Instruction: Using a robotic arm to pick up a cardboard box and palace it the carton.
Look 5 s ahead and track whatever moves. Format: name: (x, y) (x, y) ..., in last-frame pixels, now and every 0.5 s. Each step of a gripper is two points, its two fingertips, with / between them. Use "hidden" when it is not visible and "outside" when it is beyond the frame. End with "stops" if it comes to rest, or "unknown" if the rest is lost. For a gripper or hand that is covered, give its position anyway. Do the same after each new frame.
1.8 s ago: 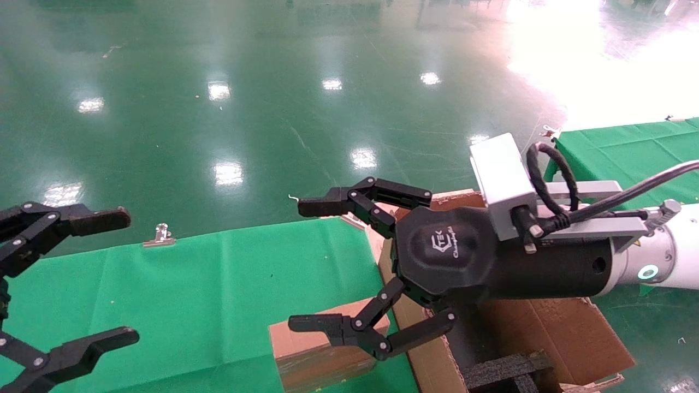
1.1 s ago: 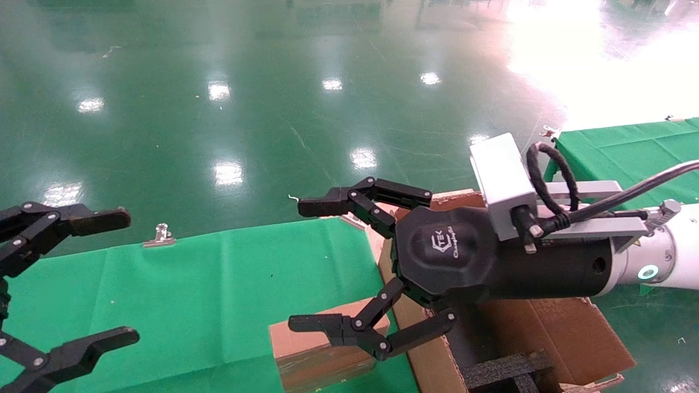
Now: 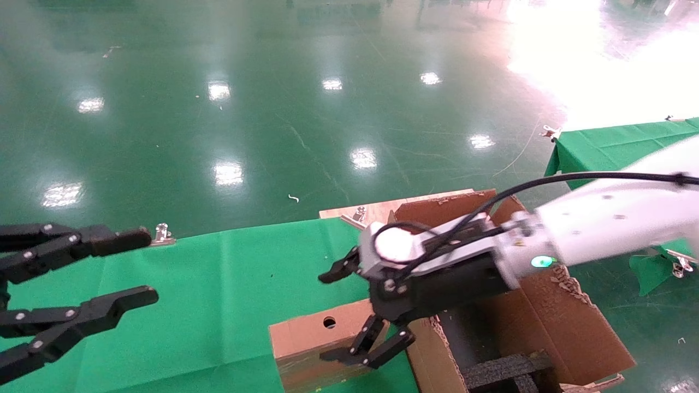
small brown cardboard box: (330, 345) (330, 345) (330, 345) (330, 345) (331, 346) (318, 318) (331, 202) (455, 224) (528, 244) (523, 258) (532, 268)
robot's left gripper: (69, 314)/(64, 255) (74, 290)/(73, 273) (75, 284)/(74, 278) (74, 295)/(71, 268) (64, 322)/(59, 249) (51, 344)/(45, 239) (47, 348)/(42, 237) stops
robot's right gripper: (327, 357)/(323, 296) (351, 356)/(337, 304) (364, 350)/(345, 302) (361, 348)/(345, 305) (355, 341)/(345, 315) (346, 287)/(342, 272) (373, 199)/(370, 183) (497, 202)/(496, 186) (564, 255)/(564, 240) (558, 260)/(559, 246) (566, 263)/(573, 254)

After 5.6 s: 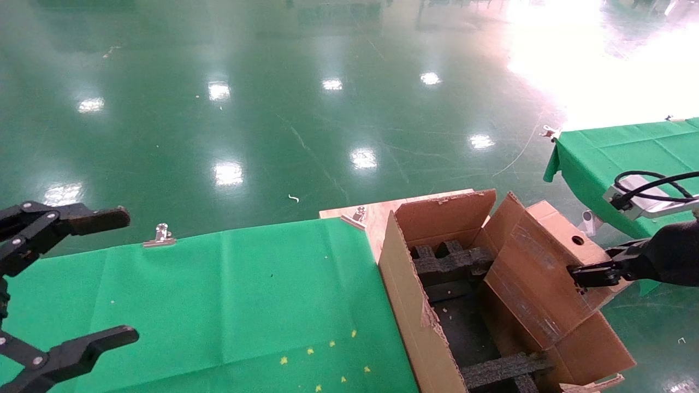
small brown cardboard box: (555, 275) (547, 280) (539, 284) (533, 287) (530, 285) (527, 284) (521, 289) (517, 299) (517, 308) (513, 312) (510, 309)
robot's right gripper: (571, 268)/(581, 262) (565, 264)/(576, 261) (549, 273)/(560, 270) (553, 274)/(565, 271) (556, 261)/(567, 259) (545, 270)/(555, 267) (531, 282)/(540, 279) (526, 298)/(535, 296) (523, 312)/(532, 310) (519, 316)/(528, 313) (514, 306)/(532, 301)

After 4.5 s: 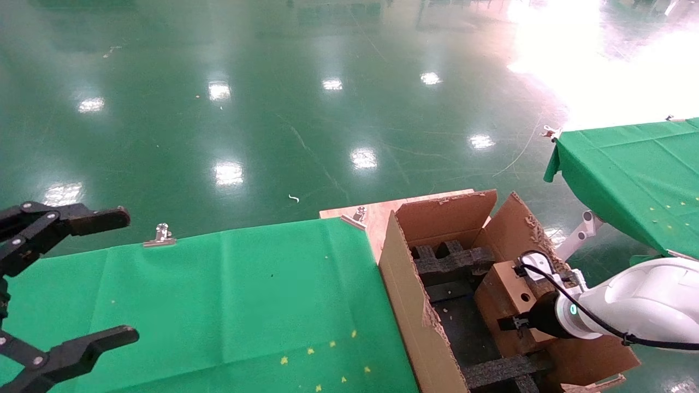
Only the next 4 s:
small brown cardboard box: (513, 312) (510, 309) (497, 314) stops
robot's right gripper: (519, 316)/(528, 313) (514, 306)/(532, 301) (492, 253)/(523, 246) (440, 162)/(478, 153) (424, 147)/(462, 138) (393, 187)/(428, 173) (347, 236)/(376, 211) (305, 276)/(326, 232) (289, 308)/(296, 229)

